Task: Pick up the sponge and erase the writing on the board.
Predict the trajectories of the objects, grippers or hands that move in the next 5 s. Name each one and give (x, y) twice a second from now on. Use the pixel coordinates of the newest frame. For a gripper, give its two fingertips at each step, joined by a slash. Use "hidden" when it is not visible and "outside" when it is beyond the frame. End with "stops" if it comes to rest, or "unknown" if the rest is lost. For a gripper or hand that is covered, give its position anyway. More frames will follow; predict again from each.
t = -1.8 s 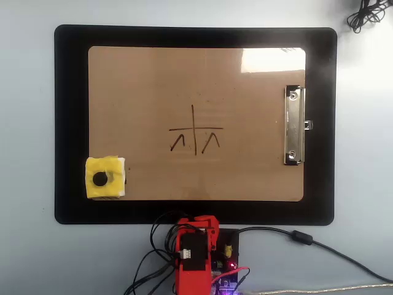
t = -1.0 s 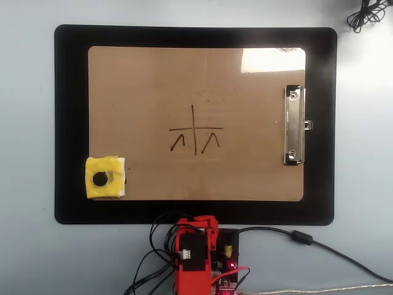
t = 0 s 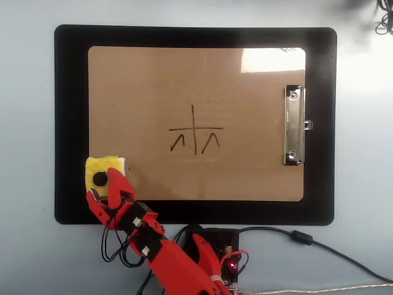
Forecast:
yellow sponge with black knob: (105, 178) (105, 178) (109, 179) (143, 173) (198, 162) (215, 137) (214, 135) (212, 161) (210, 164) (204, 143) (197, 137)
red robot gripper: (90, 190)/(111, 168) (88, 185)/(106, 164) (93, 178)/(104, 165) (130, 164)/(140, 158) (193, 147)/(204, 147) (213, 121)/(222, 124) (212, 119)/(222, 121) (210, 146)/(220, 148) (208, 148)/(217, 151) (200, 127)/(210, 129) (193, 122)/(203, 122)

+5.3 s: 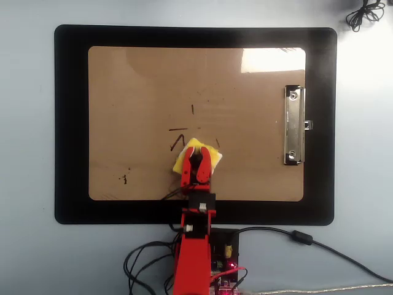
yellow sponge with black knob: (197, 162) (197, 174) (204, 172) (214, 166) (218, 162) (204, 163) (189, 165) (182, 149) (181, 158) (166, 153) (138, 163)
red robot gripper: (192, 147)/(203, 147) (192, 160)/(202, 160) (201, 157)/(210, 158) (211, 151)/(221, 153) (216, 147)/(226, 149) (200, 148)/(210, 150) (184, 150)/(194, 150) (176, 134)/(187, 133) (175, 143)/(185, 142) (158, 139)/(168, 137) (125, 152)/(135, 146)

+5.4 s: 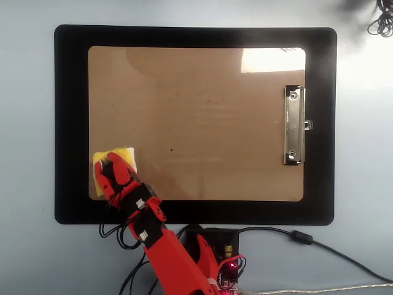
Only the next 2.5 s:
red robot gripper: (99, 162)/(109, 154) (93, 167)/(102, 159) (97, 176)/(117, 160) (135, 194)/(152, 184) (174, 212)/(186, 208) (196, 222)/(206, 222)

